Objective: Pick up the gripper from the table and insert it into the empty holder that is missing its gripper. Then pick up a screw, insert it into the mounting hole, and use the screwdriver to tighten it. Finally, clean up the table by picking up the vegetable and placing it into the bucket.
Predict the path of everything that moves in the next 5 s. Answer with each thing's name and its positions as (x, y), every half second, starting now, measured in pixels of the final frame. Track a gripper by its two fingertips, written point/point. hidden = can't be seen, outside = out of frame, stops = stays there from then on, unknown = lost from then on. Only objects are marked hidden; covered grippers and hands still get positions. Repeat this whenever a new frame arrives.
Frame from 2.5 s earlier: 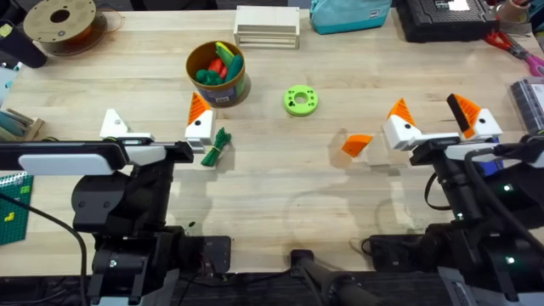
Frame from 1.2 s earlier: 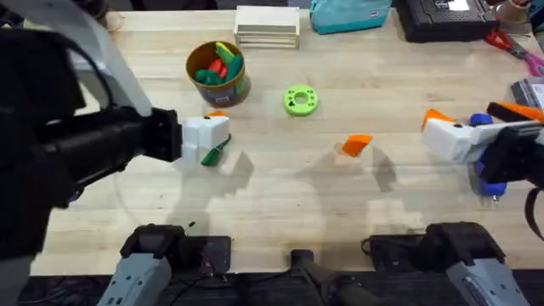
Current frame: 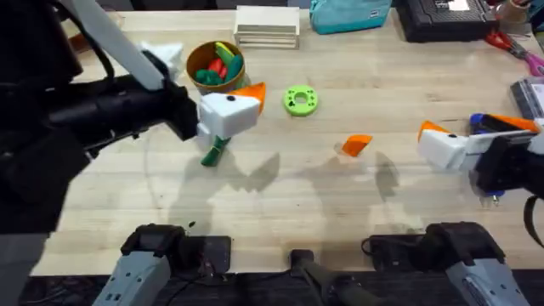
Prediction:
left gripper: (182, 45)/(264, 83) (214, 89)/(286, 138) (228, 113)/(293, 160) (229, 117)/(292, 159) stops
right gripper: (422, 123)/(483, 117) (422, 123)/(483, 117) (422, 123)/(483, 117) (426, 118)/(489, 112) (433, 110)/(499, 102) (398, 126)/(446, 114) (363, 141)/(393, 126) (343, 151)/(361, 133) (345, 152)/(362, 136) (347, 153)/(362, 138) (347, 152)/(358, 141)

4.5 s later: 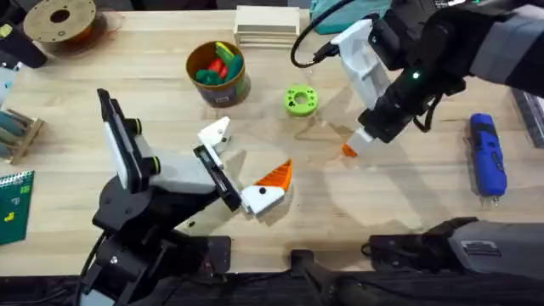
orange gripper finger piece: (356, 144) (356, 145) (355, 146) (340, 140) (297, 126) (258, 128) (248, 136) (244, 137) (240, 138) (240, 140) (247, 142)
left gripper: (229, 117)/(292, 159) (229, 117)/(292, 159) (229, 117)/(292, 159) (229, 117)/(292, 159) (229, 117)/(292, 159) (229, 117)/(292, 159) (230, 118)/(292, 162) (232, 119)/(293, 167) (235, 120)/(294, 171) (245, 127)/(296, 177) (267, 142)/(298, 182)
right gripper: (347, 153)/(362, 138) (347, 152)/(358, 141) (348, 151)/(353, 146) (336, 142)/(341, 140) (297, 125)/(300, 129) (262, 126)/(265, 133) (254, 134)/(258, 142) (250, 134)/(254, 142) (246, 133)/(250, 141) (243, 131)/(249, 141) (242, 126)/(253, 139)

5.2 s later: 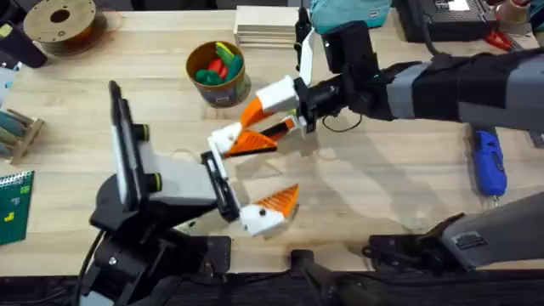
orange gripper finger piece: (249, 143) (258, 154) (259, 155) (259, 155) (259, 154) (256, 151) (254, 148) (257, 151) (259, 155) stops
left gripper: (276, 148)/(298, 184) (287, 157)/(303, 205) (288, 158)/(303, 207) (288, 158)/(303, 207) (288, 157)/(303, 206) (285, 152)/(302, 203) (283, 148)/(302, 200) (285, 152)/(302, 205) (287, 157)/(303, 212) (289, 161)/(303, 217) (289, 161)/(303, 217)
right gripper: (241, 124)/(254, 139) (252, 114)/(260, 134) (268, 115)/(276, 136) (285, 143)/(292, 156) (272, 148)/(280, 158) (268, 146)/(274, 155) (265, 145)/(269, 152) (263, 141)/(268, 150) (260, 136)/(268, 148) (259, 123)/(272, 138) (269, 116)/(292, 116)

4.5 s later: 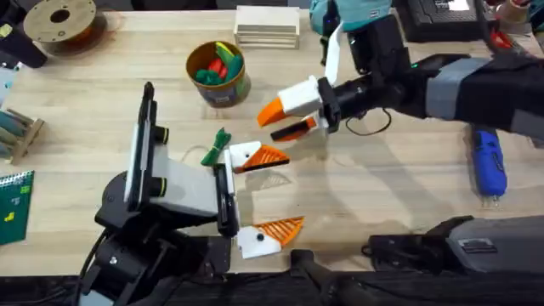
right gripper: (259, 123)/(272, 138) (269, 116)/(292, 116) (280, 109)/(313, 95) (281, 105)/(304, 95) (280, 107)/(301, 97) (284, 107)/(296, 100) (287, 106)/(294, 102) (292, 100)/(297, 97) (291, 99)/(295, 96) (271, 126)/(276, 124) (254, 154)/(259, 151)

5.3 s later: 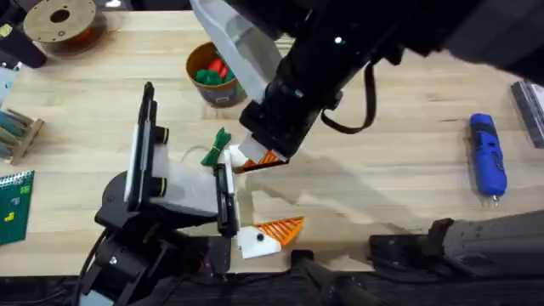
right gripper: (248, 156)/(253, 152) (246, 156)/(252, 153) (244, 155)/(249, 151) (240, 148)/(245, 144) (260, 134)/(265, 131) (292, 126)/(296, 122) (267, 137)/(272, 133) (250, 144)/(255, 140) (245, 149)/(250, 146) (243, 154)/(248, 150) (243, 155)/(248, 152)

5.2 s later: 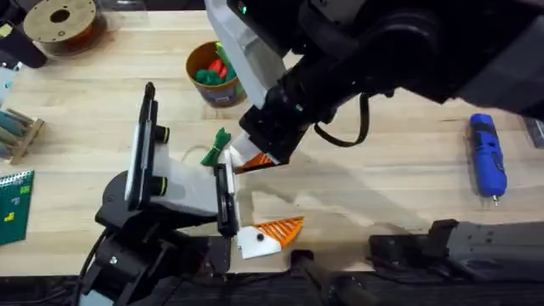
orange gripper finger piece: (262, 159) (262, 159) (262, 160) (262, 160) (262, 160) (262, 160) (263, 164) (267, 176) stops
small black screw: hidden hidden hidden hidden hidden hidden (248, 161) (250, 173) (251, 181) stops
left gripper: (289, 161)/(303, 217) (289, 161)/(304, 217) (290, 162)/(304, 217) (290, 163)/(304, 218) (290, 163)/(304, 218) (290, 162)/(304, 218) (291, 167)/(303, 212) (294, 179)/(299, 197) (296, 186)/(297, 188) stops
right gripper: (243, 156)/(248, 152) (243, 156)/(248, 152) (244, 156)/(249, 153) (243, 159)/(250, 153) (244, 165)/(257, 144) (274, 172)/(297, 133) (320, 178)/(350, 136) (334, 167)/(369, 134) (361, 157)/(393, 133) (404, 148)/(425, 132) (448, 139)/(456, 131)

